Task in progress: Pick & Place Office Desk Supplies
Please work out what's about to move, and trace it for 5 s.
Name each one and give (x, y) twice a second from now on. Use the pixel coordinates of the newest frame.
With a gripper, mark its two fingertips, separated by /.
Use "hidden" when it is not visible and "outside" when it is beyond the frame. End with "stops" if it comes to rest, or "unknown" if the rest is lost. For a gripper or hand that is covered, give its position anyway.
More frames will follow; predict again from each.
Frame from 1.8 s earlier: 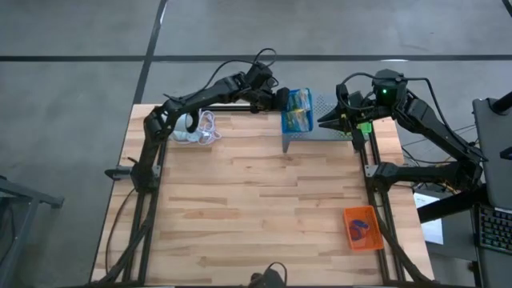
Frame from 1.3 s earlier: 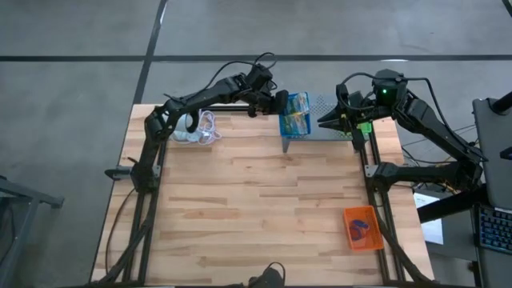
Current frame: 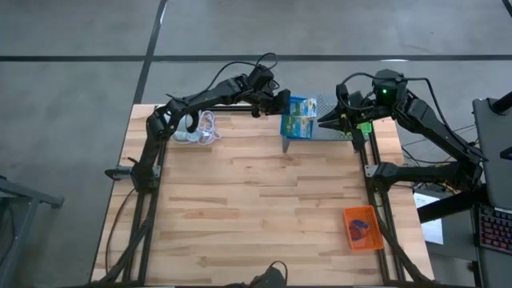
robot's left gripper: (285, 113)/(287, 112) (285, 113)/(287, 112) (284, 112)/(289, 111) (278, 91)/(282, 90) (267, 76)/(270, 83) (236, 91)/(239, 98) (244, 115)/(246, 122) (214, 123)/(216, 130) (204, 124)/(206, 131) (207, 129)/(209, 136) (208, 137)/(210, 143)

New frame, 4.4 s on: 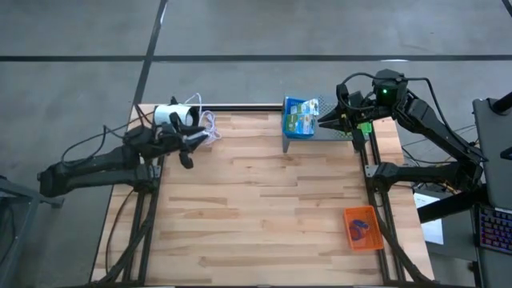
robot's left gripper: (206, 128)/(208, 135) (208, 136)/(210, 142) (205, 152)/(205, 159) (201, 166)/(199, 174) (200, 171)/(198, 179) stops
robot's right gripper: (320, 125)/(319, 122) (320, 125)/(319, 122) (320, 125)/(319, 122) (320, 125)/(319, 122) (320, 124)/(319, 122) (306, 116)/(306, 113) (304, 102)/(305, 100) (310, 93)/(312, 91) (324, 109)/(328, 106) (322, 110)/(327, 105) (302, 98)/(304, 91)

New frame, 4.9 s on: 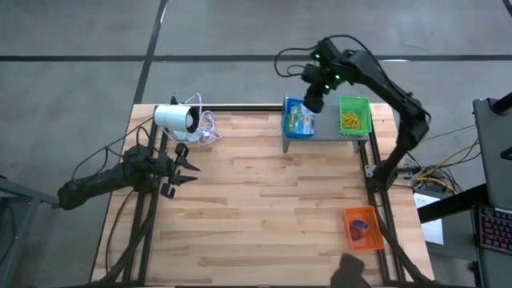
robot's right gripper: (305, 99)/(308, 93) (297, 100)/(299, 94) (298, 106)/(299, 101) (296, 103)/(298, 97) (297, 104)/(297, 99) (297, 101)/(297, 101) (295, 95)/(295, 95) (295, 95)/(295, 94) (293, 89)/(293, 83) (303, 85)/(305, 80) (329, 121)/(333, 117)

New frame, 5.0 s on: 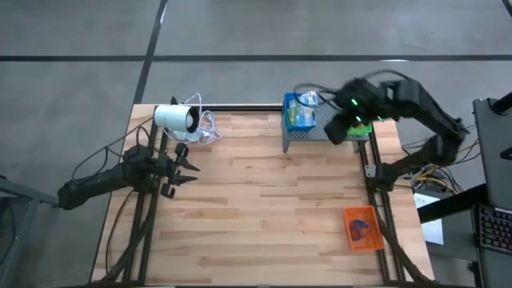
orange plastic basket with scissors: (363, 228) (363, 228) (363, 228) (363, 228) (363, 228) (363, 228) (362, 229) (357, 233) (353, 235) (348, 224) (343, 195)
robot's right gripper: (329, 121)/(333, 117) (345, 169)/(348, 164) (362, 199)/(365, 194) (359, 209)/(361, 197) (354, 215)/(355, 203) (352, 215)/(354, 204) (350, 216)/(352, 207) (350, 215)/(350, 212) (348, 217)/(348, 217) (345, 208)/(345, 208) (344, 168)/(344, 168)

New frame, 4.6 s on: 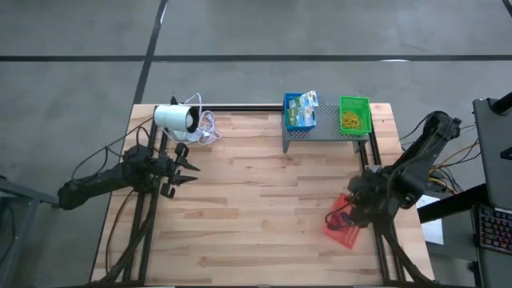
orange plastic basket with scissors: (347, 221) (342, 189) (337, 157) (333, 129) (334, 118) (339, 116) (343, 116) (343, 114) (341, 113) (338, 112) (335, 114)
robot's right gripper: (345, 201)/(345, 201) (343, 161)/(343, 161) (336, 137)/(336, 137) (329, 109)/(329, 109) (332, 99)/(332, 99) (338, 98)/(338, 98) (343, 99)/(343, 99) (339, 94)/(339, 94) (333, 94)/(333, 94) (335, 94)/(335, 94) (331, 95)/(331, 95)

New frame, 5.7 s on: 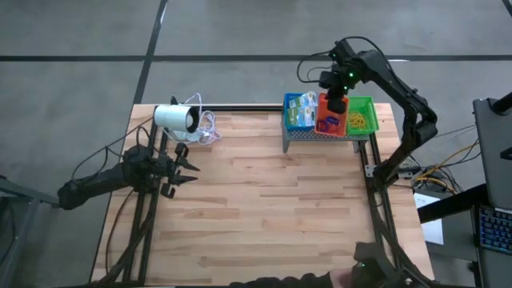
robot's right gripper: (325, 100)/(325, 100) (319, 97)/(319, 97) (320, 99)/(320, 97) (320, 100)/(320, 95) (322, 93)/(323, 88) (319, 84)/(320, 80) (297, 111)/(298, 108) (284, 150)/(284, 147) (305, 160)/(305, 157) (321, 164)/(321, 162) (324, 164)/(324, 162)

